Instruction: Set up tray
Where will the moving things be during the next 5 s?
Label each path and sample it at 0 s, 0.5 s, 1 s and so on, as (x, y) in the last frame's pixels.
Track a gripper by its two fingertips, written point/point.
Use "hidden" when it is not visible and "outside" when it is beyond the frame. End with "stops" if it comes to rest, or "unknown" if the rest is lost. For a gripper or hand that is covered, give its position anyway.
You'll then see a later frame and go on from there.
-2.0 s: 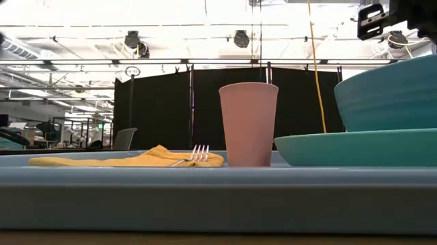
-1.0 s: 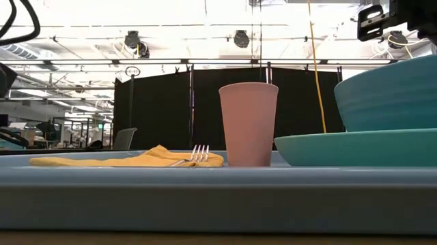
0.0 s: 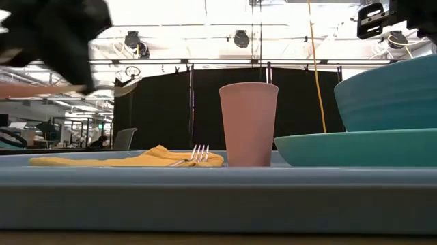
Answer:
spoon with orange handle: (63, 89) (123, 133) (144, 148) (142, 153) (143, 163) (146, 163) (152, 163) stops
yellow cloth napkin: (133, 159) (133, 159) (133, 159) (133, 159) (134, 159) (135, 159) (142, 159) (143, 159) (143, 159) (144, 160) (147, 160)
metal fork: (179, 162) (179, 162) (179, 162) (179, 162) (179, 162) (179, 162) (183, 162) (184, 162) (184, 162) (186, 162) (190, 162)
robot's left gripper: (79, 99)/(80, 98) (165, 142)/(167, 141) (169, 145)/(170, 144) (160, 155)/(161, 154) (154, 176)/(167, 170) (152, 171)/(176, 160) (167, 157)/(180, 150) (167, 140)/(179, 136) (164, 159)/(183, 153) (161, 171)/(178, 167) (174, 168)/(179, 166)

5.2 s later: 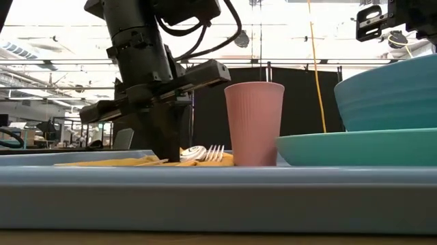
spoon with orange handle: (157, 162) (167, 156) (164, 159) (161, 162) stops
robot's left gripper: (177, 167)/(178, 167) (193, 160)/(196, 159) (182, 161)/(183, 161) (174, 164)/(194, 157) (45, 98)/(69, 86) outside outside outside (133, 57)/(129, 53) (82, 22)/(84, 13) outside
robot's right gripper: outside outside outside outside outside outside outside outside outside outside (379, 6)/(379, 6)

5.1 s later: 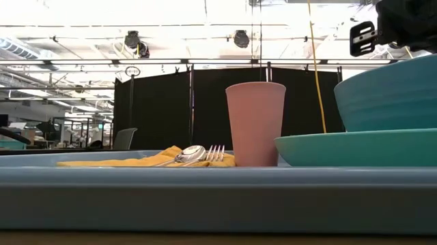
spoon with orange handle: (160, 163) (160, 163) (160, 163) (160, 163) (160, 163) (160, 163) (160, 163) (159, 163) (156, 163) (153, 163) (150, 163)
knife with yellow handle: hidden hidden hidden hidden (57, 117) (132, 104) (123, 146) (108, 160) (104, 160) (100, 160) (96, 160)
yellow cloth napkin: (151, 159) (151, 159) (151, 159) (151, 159) (151, 159) (151, 159) (151, 159) (150, 160) (147, 160) (145, 160) (142, 160)
metal fork: (193, 162) (193, 162) (193, 162) (193, 162) (193, 162) (193, 162) (193, 162) (192, 162) (189, 162) (185, 162) (182, 162)
robot's left gripper: outside outside outside outside (27, 121)/(32, 118) (160, 98)/(167, 94) (140, 137)/(148, 134) (124, 172)/(134, 171) (98, 170)/(131, 167) (136, 103)/(156, 98) outside
robot's right gripper: (379, 7)/(379, 7) (379, 2)/(379, 2) (378, 2)/(378, 2) (379, 1)/(379, 1) outside stops

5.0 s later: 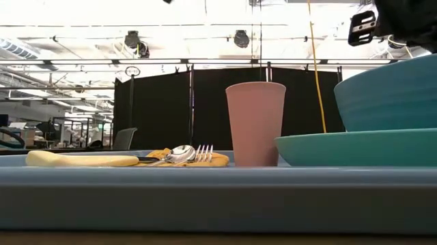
robot's left gripper: outside (137, 3)/(137, 3) (116, 53)/(116, 53) (111, 81)/(111, 81) (109, 104)/(109, 104) (112, 74)/(112, 74) (112, 74)/(112, 74) (105, 61)/(105, 61) (106, 63)/(105, 63) (107, 60)/(106, 59) (107, 59)/(105, 58)
robot's right gripper: outside outside (357, 39)/(357, 39) (346, 52)/(346, 52) (352, 69)/(352, 69) (363, 53)/(363, 53) (380, 33)/(380, 33) (381, 32)/(381, 32) (381, 27)/(381, 27) stops

